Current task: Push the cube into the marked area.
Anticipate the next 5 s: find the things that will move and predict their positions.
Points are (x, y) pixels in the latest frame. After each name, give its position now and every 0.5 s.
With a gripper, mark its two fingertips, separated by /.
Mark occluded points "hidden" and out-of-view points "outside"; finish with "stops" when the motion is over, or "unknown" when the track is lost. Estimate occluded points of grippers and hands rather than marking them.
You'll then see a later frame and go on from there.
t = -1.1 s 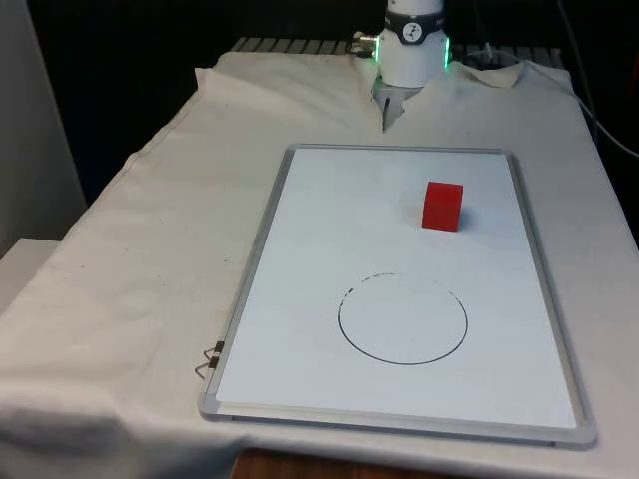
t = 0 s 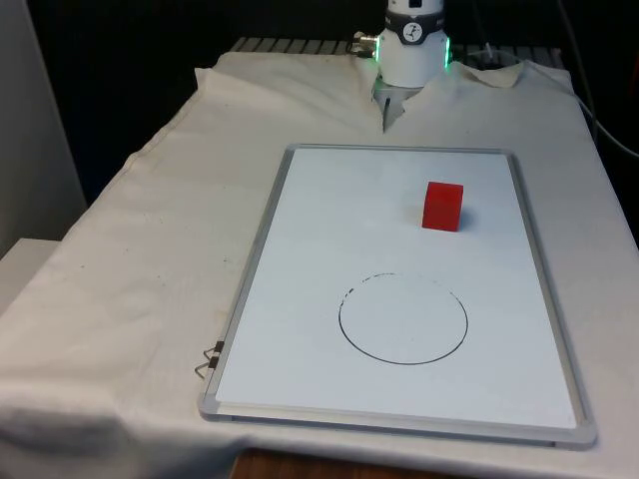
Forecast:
red cube: (442, 207) (442, 207) (442, 207) (442, 207) (442, 207) (442, 207) (441, 212) (437, 227) (432, 247) (426, 268) (420, 289)
black robot gripper: outside (420, 20)/(426, 20) (435, 53)/(441, 53) (448, 93)/(454, 93) (456, 130)/(462, 130) (454, 166)/(460, 166) (447, 197)/(453, 197) (440, 220)/(446, 220) (433, 242)/(439, 242) (427, 261)/(433, 261) (425, 275)/(431, 275)

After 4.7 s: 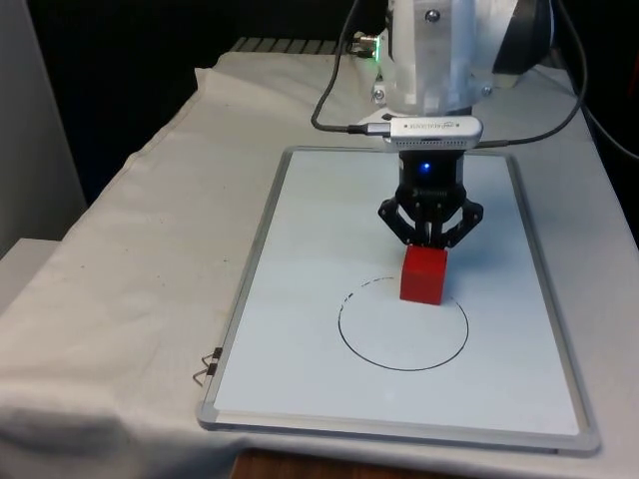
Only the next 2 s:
red cube: (423, 275) (418, 297) (417, 303) (416, 308) (415, 311)
black robot gripper: (425, 268)/(431, 268) (424, 279)/(430, 279) (429, 264)/(436, 264) (434, 249)/(441, 249) (437, 239)/(444, 239)

